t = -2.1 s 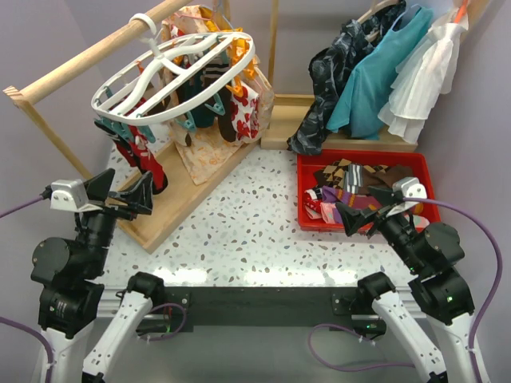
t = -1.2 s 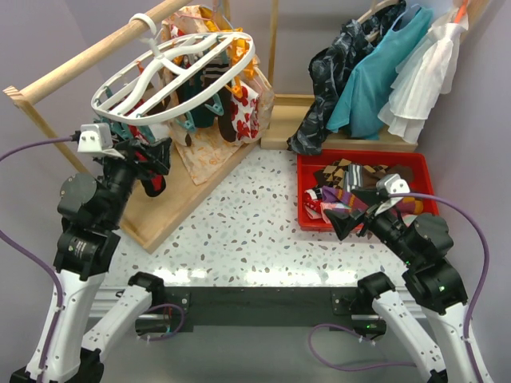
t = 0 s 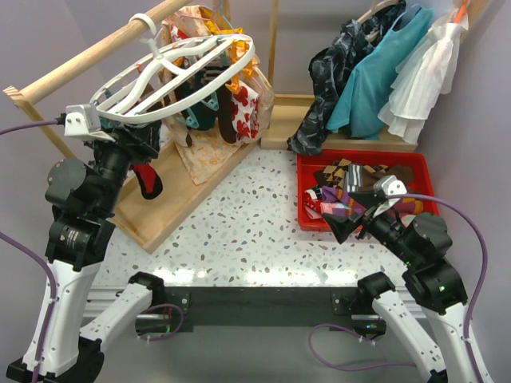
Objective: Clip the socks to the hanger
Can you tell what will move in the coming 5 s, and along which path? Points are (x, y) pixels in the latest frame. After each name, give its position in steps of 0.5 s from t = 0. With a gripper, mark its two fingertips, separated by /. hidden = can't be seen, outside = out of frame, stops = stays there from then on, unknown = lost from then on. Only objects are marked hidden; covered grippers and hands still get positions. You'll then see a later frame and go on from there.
robot's left gripper: (137, 120)/(157, 119) (139, 124)/(154, 123) (128, 129)/(154, 126) (123, 135)/(150, 131) (119, 138)/(147, 132) (121, 137)/(149, 131) (130, 135)/(158, 129) (123, 128)/(153, 124) (126, 126)/(156, 123) stops
robot's right gripper: (323, 211)/(348, 193) (319, 213)/(342, 194) (304, 205)/(322, 186) (235, 203)/(251, 176) (159, 178)/(178, 151) (142, 152)/(161, 131) (142, 141)/(155, 127) (147, 137)/(149, 135) (144, 143)/(152, 133) (142, 142)/(151, 131) (143, 137)/(150, 128)

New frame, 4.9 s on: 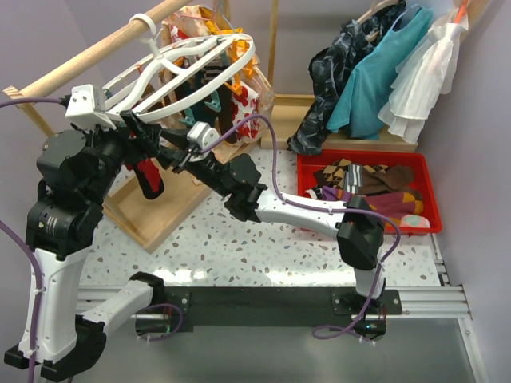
robot's left gripper: (129, 128)/(158, 125) (130, 128)/(159, 125) (134, 125)/(157, 122) (140, 122)/(152, 120) (147, 126)/(155, 124) (149, 128)/(158, 126) (153, 131)/(161, 129) (157, 133)/(166, 132) (160, 134)/(168, 132) stops
robot's right gripper: (142, 137)/(150, 128) (145, 134)/(148, 130) (146, 133)/(149, 129) (148, 130)/(151, 126) (154, 135)/(157, 131) (162, 152)/(173, 139) (214, 175)/(238, 155) (317, 176)/(347, 171) (345, 171)/(364, 173) (349, 170)/(359, 171) (352, 173)/(357, 174)

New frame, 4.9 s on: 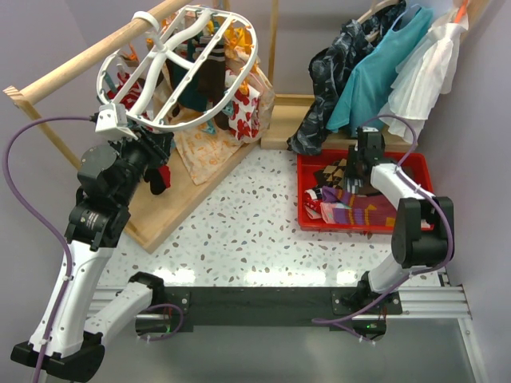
brown sock with striped cuff: (378, 178) (378, 178) (353, 175) (321, 171) (254, 183) (209, 183) (196, 172) (194, 174) (187, 173) (187, 174) (189, 177)
robot's right gripper: (350, 173)/(358, 174) (355, 173)/(358, 173) (356, 172)/(356, 172) (328, 155)/(328, 155) (246, 163)/(246, 163) (199, 161)/(199, 161) (187, 146)/(187, 146) (184, 146)/(184, 146) stops

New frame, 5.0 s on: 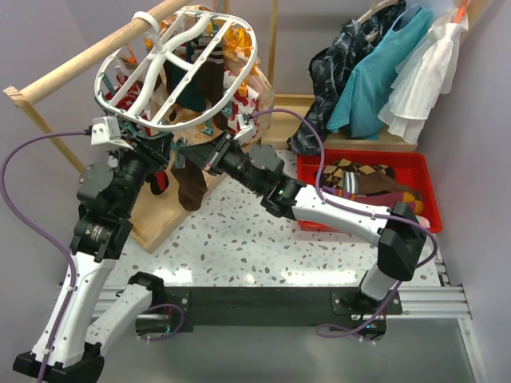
brown sock with striped cuff: (189, 177) (188, 175) (190, 176) (189, 177) (188, 177) (188, 176) (188, 176) (186, 173) (181, 169) stops
robot's left gripper: (162, 134)/(170, 133) (164, 134)/(171, 133) (165, 134)/(172, 133) (164, 135)/(171, 133) (164, 134)/(171, 133) (165, 134)/(172, 133) (165, 134)/(172, 132) (163, 139)/(180, 136) (141, 135)/(168, 131) (148, 142)/(175, 142) (167, 140)/(191, 142)
robot's right gripper: (181, 149)/(181, 149) (181, 149)/(181, 149) (182, 149)/(182, 149) (182, 149)/(182, 149) (181, 147)/(181, 147) (181, 147)/(181, 147) (181, 147)/(181, 147) (178, 144)/(179, 144) (186, 150)/(194, 151) (216, 147)/(228, 140) (212, 130)/(222, 121)

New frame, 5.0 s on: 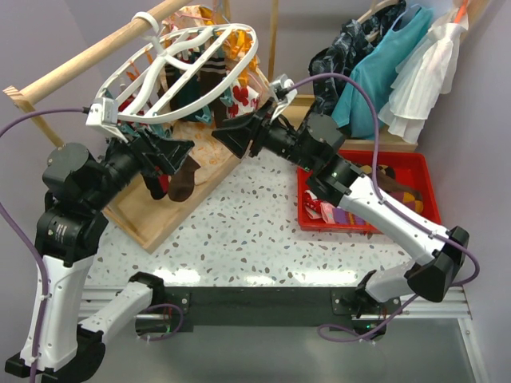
white round clip hanger: (176, 74) (176, 74) (176, 74) (169, 79) (162, 82) (160, 81) (154, 78) (161, 76) stops
brown sock with striped cuff: (180, 169) (182, 171) (179, 171) (161, 177) (153, 173) (155, 175) (145, 170) (153, 166) (151, 168) (157, 167) (151, 168)
robot's left gripper: (167, 140)/(191, 142) (165, 139)/(189, 141) (161, 138)/(185, 139) (156, 134)/(181, 135) (151, 138)/(176, 139) (155, 139)/(175, 139) (164, 140)/(171, 140) (166, 140)/(173, 140) (168, 140)/(175, 140) stops
robot's right gripper: (213, 131)/(223, 122) (202, 121)/(211, 112) (197, 120)/(199, 117) (179, 140)/(181, 137) (171, 151)/(173, 148) (169, 152)/(172, 149) (170, 154)/(173, 150) (207, 190)/(220, 172) (312, 167)/(332, 160) (348, 176)/(356, 176) (343, 181)/(348, 181)

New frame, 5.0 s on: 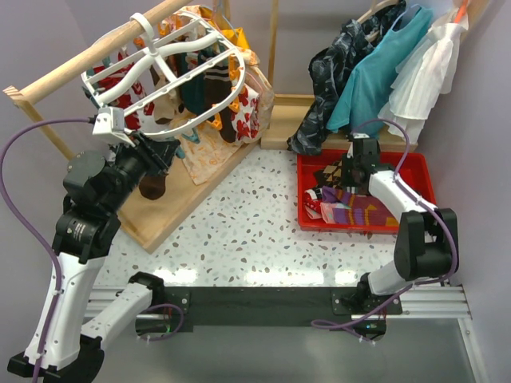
brown sock with striped cuff: (378, 184) (378, 184) (377, 184) (377, 183) (343, 167) (273, 187) (223, 193) (212, 199) (190, 188) (203, 196) (191, 191)
robot's right gripper: (344, 181)/(348, 181) (347, 181)/(350, 181) (348, 181)/(350, 181) (350, 182)/(350, 182) (340, 142)/(340, 142) (258, 160)/(258, 160) (205, 175)/(205, 175) (191, 172)/(191, 172) (187, 167)/(187, 167) stops

